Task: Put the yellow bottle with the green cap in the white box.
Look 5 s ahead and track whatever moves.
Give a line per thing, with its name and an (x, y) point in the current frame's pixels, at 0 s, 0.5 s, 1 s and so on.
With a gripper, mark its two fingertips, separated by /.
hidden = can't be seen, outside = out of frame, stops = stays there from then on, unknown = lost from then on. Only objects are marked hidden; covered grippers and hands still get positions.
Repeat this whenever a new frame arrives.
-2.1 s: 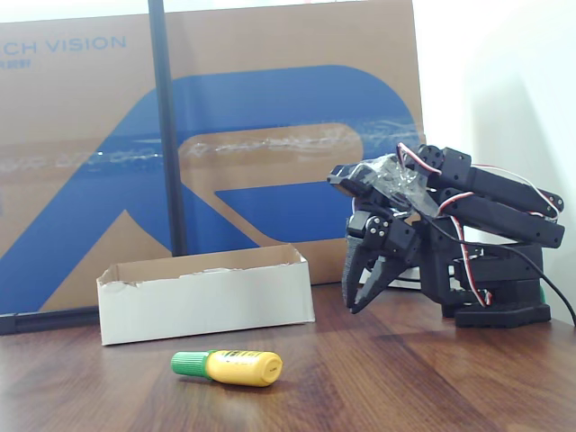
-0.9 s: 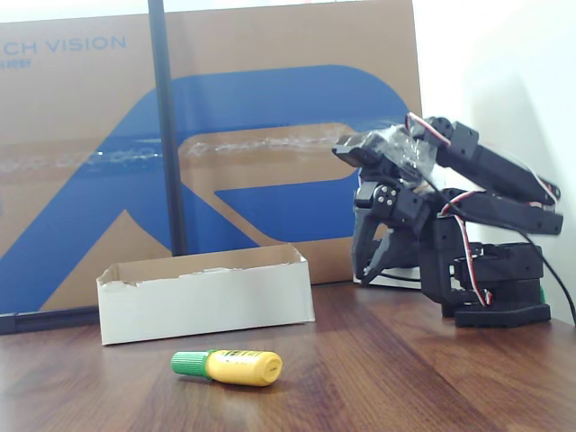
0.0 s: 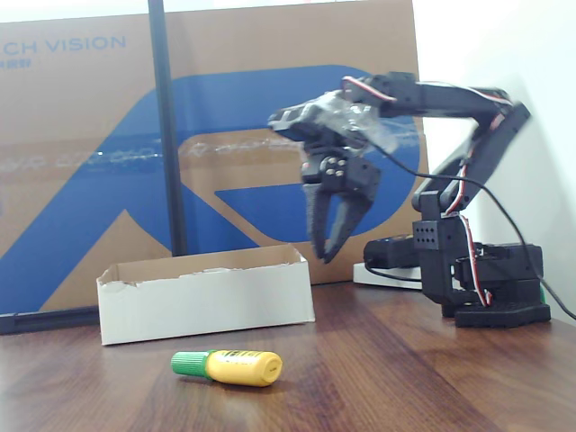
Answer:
yellow bottle with green cap: (229, 368) (229, 368) (229, 368) (229, 368) (229, 368) (229, 368) (229, 368) (229, 368) (230, 366) (233, 364) (240, 350)
black robot gripper: (320, 257)/(326, 263) (274, 284)/(285, 290) (229, 311)/(244, 317) (226, 316)/(249, 324) (235, 316)/(265, 326) (229, 329)/(272, 343) (226, 343)/(277, 358) (230, 360)/(276, 364) (227, 364)/(272, 363) (222, 364)/(268, 360) (233, 367)/(267, 365)

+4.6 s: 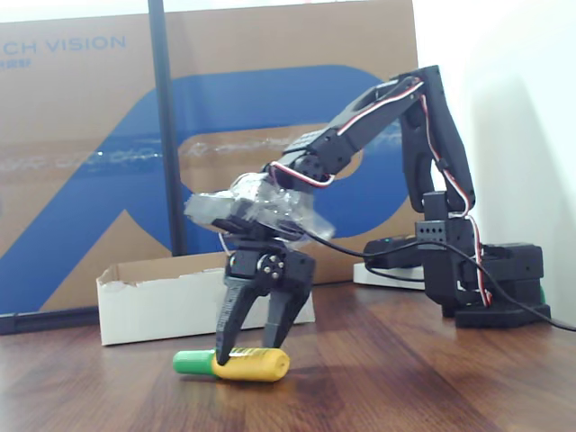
yellow bottle with green cap: (233, 364) (242, 347) (245, 323) (229, 271) (228, 250) (230, 236) (232, 221) hidden hidden hidden hidden
black robot gripper: (221, 365)/(267, 359) (236, 367)/(266, 366) (244, 357)/(261, 361) (219, 300)/(237, 308) (213, 273)/(229, 282) (212, 254)/(225, 264) (211, 235)/(221, 246) (208, 239)/(217, 248) (206, 244)/(212, 251) (204, 248)/(208, 254) (236, 246)/(239, 252)

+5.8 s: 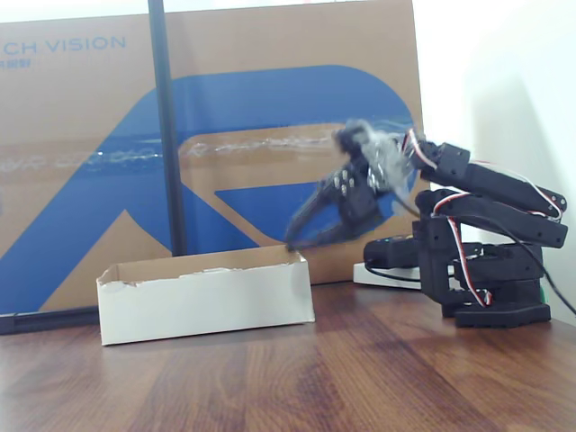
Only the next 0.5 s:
black robot gripper: (286, 241)/(290, 248) (331, 289)/(336, 295)

